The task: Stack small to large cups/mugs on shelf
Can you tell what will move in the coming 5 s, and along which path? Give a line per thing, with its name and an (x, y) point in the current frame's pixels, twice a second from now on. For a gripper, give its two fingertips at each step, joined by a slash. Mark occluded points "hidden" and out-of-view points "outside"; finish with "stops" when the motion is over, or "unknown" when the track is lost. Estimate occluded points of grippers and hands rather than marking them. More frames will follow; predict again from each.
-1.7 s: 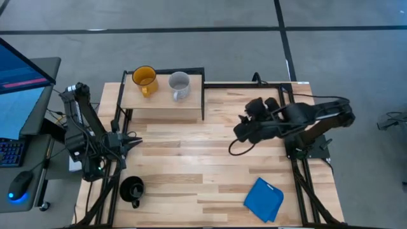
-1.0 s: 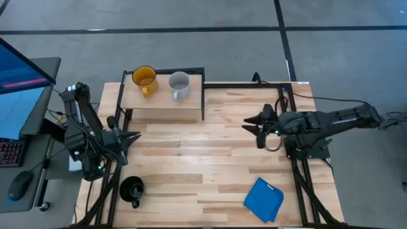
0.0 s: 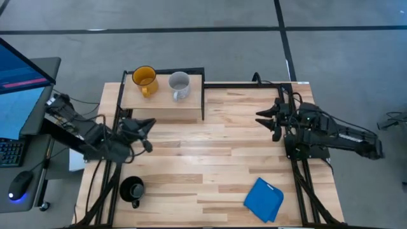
robot's left gripper: (156, 118)/(157, 119) (178, 107)/(179, 109) (194, 99)/(195, 100) (192, 93)/(193, 93) (198, 89)/(199, 89) (201, 89)/(202, 89) (213, 88)/(214, 88) (211, 81)/(212, 81) (206, 80)/(207, 80) (199, 77)/(200, 77) (196, 76)/(197, 77)

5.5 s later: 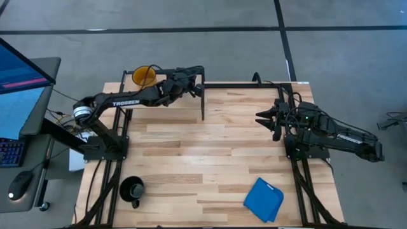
robot's left gripper: (194, 77)/(195, 78) (188, 78)/(189, 78) (188, 79)/(189, 79) (187, 80)/(188, 80) (181, 75)/(183, 75) (186, 76)/(187, 77) (177, 96)/(178, 97) (167, 122)/(168, 123) (163, 162)/(163, 163) (149, 203)/(150, 204) (149, 217)/(150, 217)

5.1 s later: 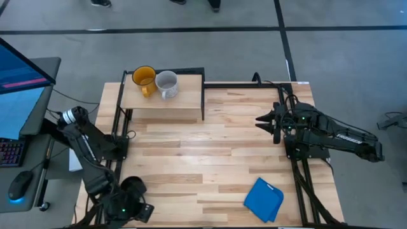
black mug: (132, 191) (132, 191) (132, 191) (133, 190) (134, 189) (137, 183) (144, 171) (144, 171) (144, 170) (146, 167) (153, 162)
robot's left gripper: (147, 217)/(148, 217) (144, 214)/(152, 217) (136, 214)/(146, 217) (127, 208)/(137, 211) (127, 203)/(137, 206) (128, 194)/(138, 197) (140, 183)/(149, 187) (139, 183)/(149, 186) (140, 184)/(150, 186) (144, 179)/(149, 180) (151, 174)/(154, 174)

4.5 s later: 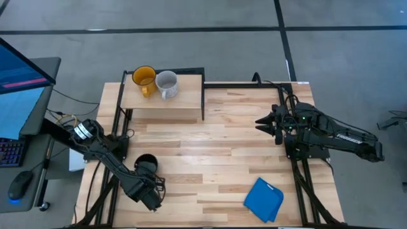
black mug: (146, 167) (153, 162) (160, 157) (163, 153) (165, 151) stops
robot's left gripper: (144, 179)/(149, 180) (151, 174)/(154, 174) (160, 168)/(163, 168) (162, 164)/(165, 164) stops

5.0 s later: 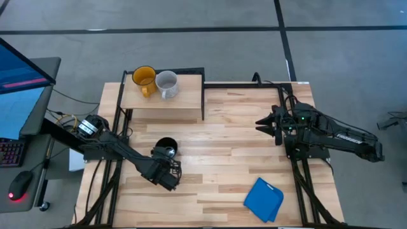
black mug: (167, 150) (169, 146) (174, 131) (180, 111) (189, 95) (189, 86) stops
robot's left gripper: (163, 162)/(166, 162) (167, 157)/(170, 157) (170, 144)/(173, 144) (177, 125)/(179, 125) (187, 106)/(190, 106) (186, 97)/(189, 97) (186, 95)/(189, 95) (186, 97)/(189, 97) (184, 99)/(191, 99) (185, 100)/(191, 100) (184, 107)/(190, 107)

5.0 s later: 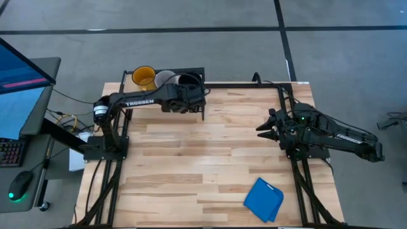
robot's left gripper: (184, 107)/(190, 107) (191, 119)/(197, 121) (195, 134)/(200, 138) (176, 152)/(180, 159) (152, 144)/(155, 151) (168, 136)/(172, 140) (163, 127)/(166, 130) (170, 119)/(173, 123) (163, 112)/(166, 116) (155, 111)/(158, 114) (161, 118)/(163, 122)
robot's right gripper: (258, 136)/(256, 130) (258, 136)/(256, 130) (258, 135)/(256, 129) (255, 123)/(256, 117) (255, 121)/(256, 115) (256, 119)/(256, 113) (256, 124)/(256, 117) (256, 128)/(254, 121) (264, 122)/(262, 115) (267, 122)/(265, 115) (266, 125)/(264, 117)

